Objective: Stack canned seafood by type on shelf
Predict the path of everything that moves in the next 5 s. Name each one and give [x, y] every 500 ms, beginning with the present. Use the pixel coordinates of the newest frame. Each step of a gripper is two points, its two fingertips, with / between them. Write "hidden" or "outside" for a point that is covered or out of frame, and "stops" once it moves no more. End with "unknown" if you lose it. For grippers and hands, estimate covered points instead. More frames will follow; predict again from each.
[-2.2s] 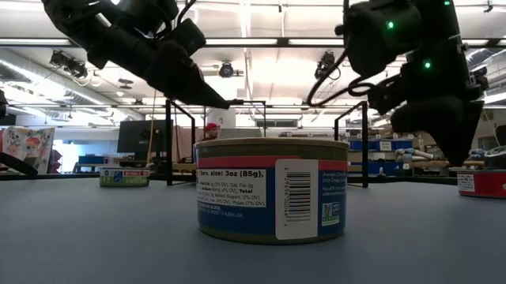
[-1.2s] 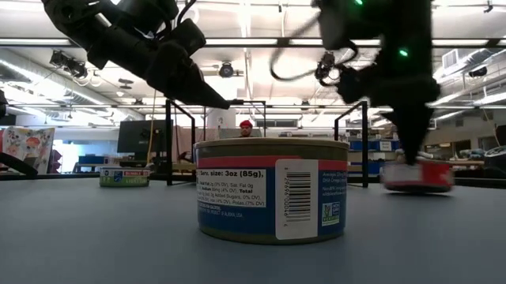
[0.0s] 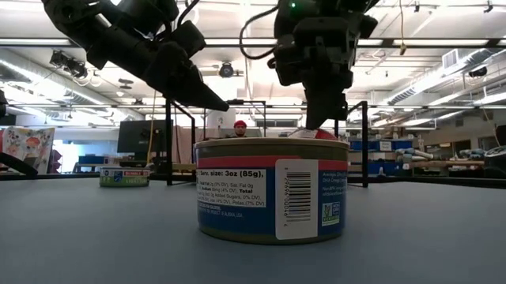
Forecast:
red seafood can: [313, 144] hidden [311, 140] [310, 145] [310, 148] [300, 147] [300, 147] [295, 146] [289, 146] [284, 146] [277, 146]
robot's left gripper: [228, 108]/[228, 108] [228, 108]/[228, 108] [228, 108]/[228, 108] [227, 109]/[227, 109] [226, 110]/[226, 110] [226, 112]/[226, 112] [225, 112]/[225, 112] [225, 112]/[225, 112] [224, 114]/[224, 113] [223, 116]/[223, 115] [228, 123]/[228, 122]
robot's right gripper: [311, 127]/[311, 127] [313, 135]/[313, 135] [307, 120]/[307, 121] [310, 131]/[310, 131] [306, 136]/[308, 142] [296, 111]/[300, 122] [298, 113]/[306, 119] [296, 134]/[306, 136] [301, 142]/[306, 142] [289, 127]/[290, 127] [293, 119]/[288, 116]

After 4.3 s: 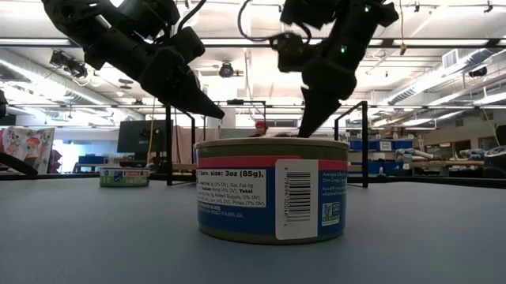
red seafood can: [286, 146] [280, 146] [274, 146] [274, 146] [277, 147] [277, 147] [277, 147] [276, 147] [271, 147] [270, 148] [271, 143]
robot's left gripper: [223, 115]/[223, 115] [223, 116]/[223, 116] [245, 139]/[245, 138] [266, 148]/[266, 147] [275, 135]/[275, 135] [275, 135]/[275, 135] [275, 136]/[275, 136] [275, 136]/[275, 135] [259, 131]/[259, 131] [248, 136]/[248, 136] [254, 124]/[254, 124]
robot's right gripper: [301, 140]/[301, 139] [287, 117]/[286, 116] [299, 120]/[293, 119] [302, 121]/[294, 120] [299, 117]/[287, 118] [292, 137]/[282, 133] [287, 138]/[280, 138] [287, 150]/[280, 148] [285, 153]/[277, 150] [281, 145]/[282, 146] [279, 144]/[276, 143]

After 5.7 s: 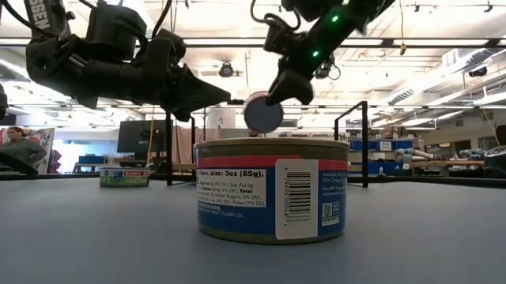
red seafood can: [263, 113] [258, 133] [259, 136] hidden hidden hidden hidden hidden hidden hidden hidden
robot's right gripper: [268, 104]/[269, 97] [259, 127]/[258, 119] [263, 135]/[263, 127] [266, 143]/[265, 131] [271, 147]/[270, 132] [271, 144]/[270, 130] [275, 146]/[273, 134] [275, 139]/[274, 128] [292, 126]/[292, 125] [310, 152]/[310, 152] [305, 151]/[305, 151]

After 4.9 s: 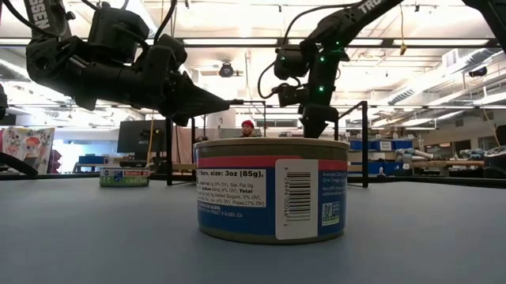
robot's left gripper: [229, 105]/[229, 105] [227, 100]/[227, 100] [190, 108]/[190, 108] [71, 97]/[69, 95] outside outside outside outside outside outside [134, 132]/[134, 132]
robot's right gripper: [305, 151]/[305, 151] [296, 123]/[296, 123] [290, 109]/[290, 109] [290, 108]/[290, 108] [289, 106]/[289, 106] [288, 106]/[288, 106] [287, 104]/[286, 104] [286, 103]/[286, 103] [284, 102]/[284, 102] [284, 102]/[284, 102] [288, 106]/[288, 106]

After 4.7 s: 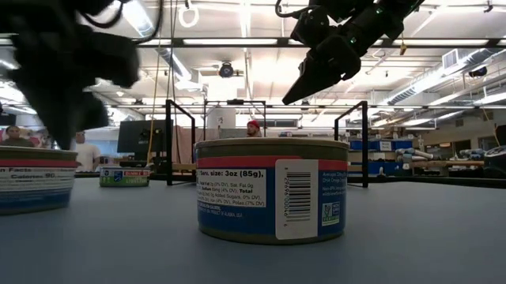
blue salmon can with pink stripe: [8, 181] [10, 181] [13, 181] [13, 181] [13, 181] [13, 181] [14, 181] [32, 180] [91, 179] [100, 178] [100, 178]
robot's left gripper: [61, 148]/[61, 148] [147, 110]/[147, 110] [57, 73]/[47, 68] [19, 68]/outside outside outside [6, 131]/[4, 131] [42, 157]/[42, 157] [100, 160]/[100, 160] [100, 127]/[100, 127] [79, 126]/[79, 126]
robot's right gripper: [284, 102]/[284, 102] [290, 108]/[290, 108] [292, 110]/[292, 110] stops

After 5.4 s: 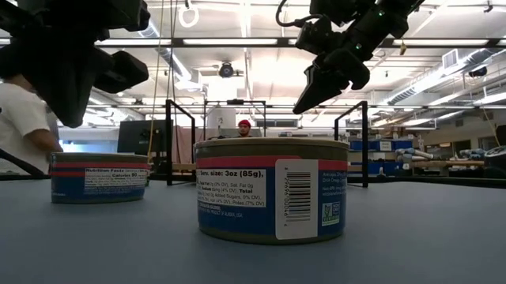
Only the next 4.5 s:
blue salmon can with pink stripe: [100, 178] [100, 178] [100, 178] [100, 178] [111, 177] [106, 167] [106, 176] stops
robot's left gripper: [73, 125]/[71, 125] [63, 127]/[44, 123] [64, 147]/[43, 146] [70, 163]/[50, 165] [79, 163]/[64, 165] [79, 141]/[78, 141] [116, 94]/[116, 94] [109, 122]/[109, 122] [95, 117]/[82, 115] [64, 152]/[40, 153]

